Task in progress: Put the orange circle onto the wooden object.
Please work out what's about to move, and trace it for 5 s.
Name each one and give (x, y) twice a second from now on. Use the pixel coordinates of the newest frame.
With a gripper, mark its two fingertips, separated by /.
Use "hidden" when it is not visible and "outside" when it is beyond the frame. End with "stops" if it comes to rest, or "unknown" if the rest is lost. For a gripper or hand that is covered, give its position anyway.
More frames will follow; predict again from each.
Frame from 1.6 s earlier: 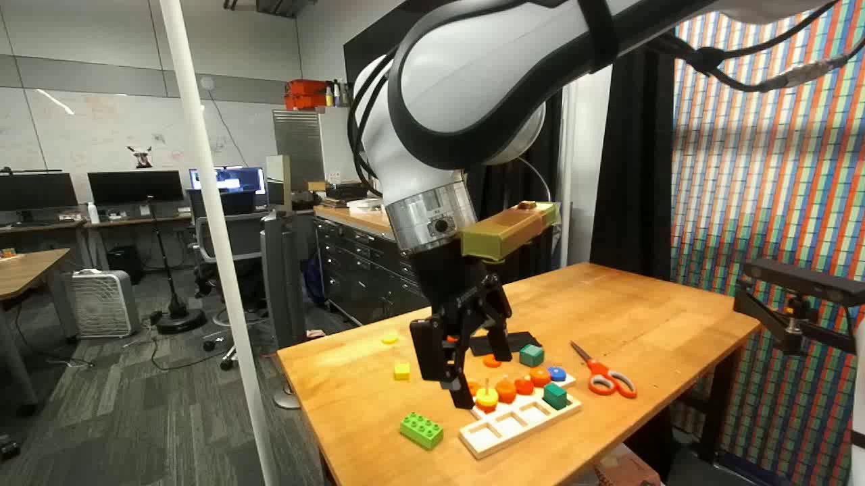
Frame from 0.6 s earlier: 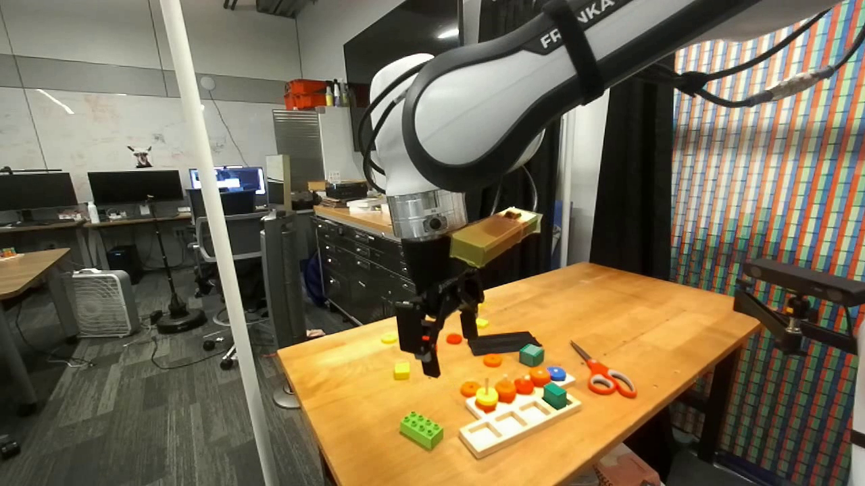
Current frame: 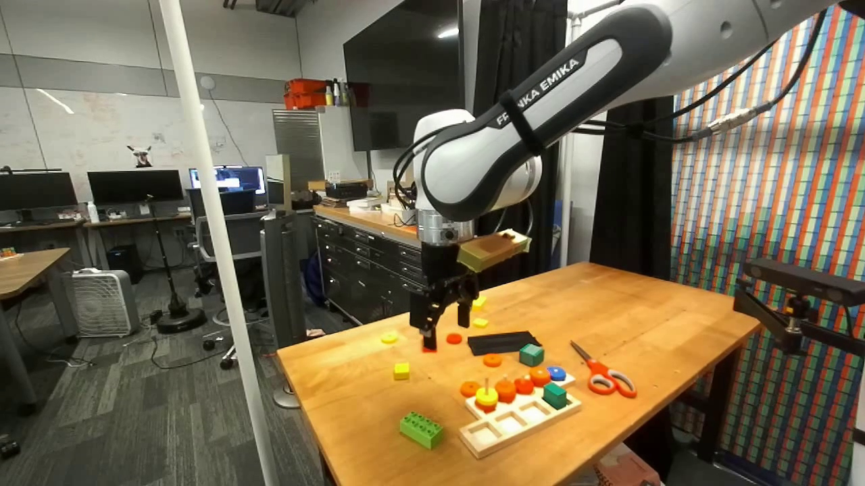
orange ring: (470, 389) (470, 389) (470, 389) (470, 389) (470, 389) (470, 389) (470, 389) (472, 387) (475, 381) (479, 376) (485, 367)
gripper: (462, 325)/(432, 346) (475, 344)/(445, 361) (484, 357)/(454, 372) (478, 362)/(446, 371) (484, 369)/(452, 379) (490, 374)/(457, 385) (493, 376)/(459, 390) (495, 379)/(460, 394) (488, 384)/(468, 392) (487, 384)/(471, 390) (487, 358)/(470, 363)

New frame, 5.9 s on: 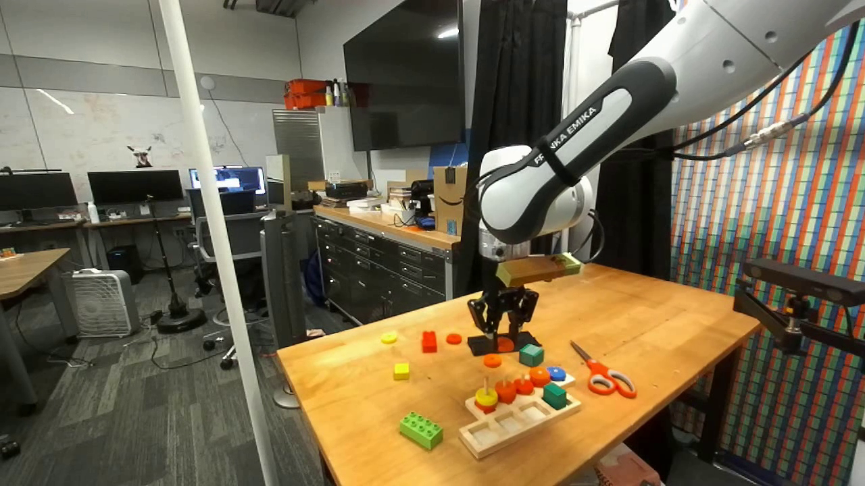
orange ring: (504, 344) (516, 353) (524, 360) (524, 364) (524, 367) stops
gripper: (512, 343)/(495, 348) (524, 352)/(506, 357) (532, 359)/(514, 365) (535, 362)/(517, 368) (533, 365)/(514, 370) stops

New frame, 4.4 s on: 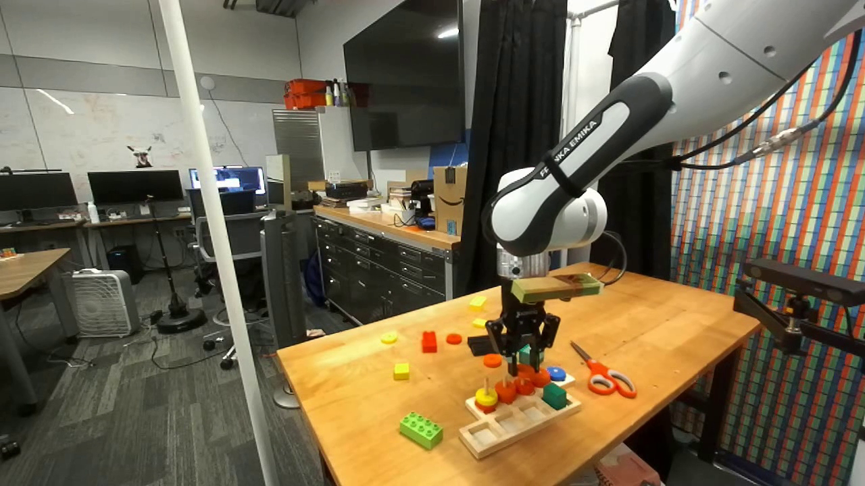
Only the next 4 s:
gripper: (533, 370)/(514, 374) (533, 371)/(514, 374) (533, 374)/(514, 378) (534, 376)/(514, 379) (545, 372)/(505, 377) (540, 332)/(498, 334) (574, 254)/(530, 250) (686, 200)/(640, 190) (767, 203)/(731, 200)

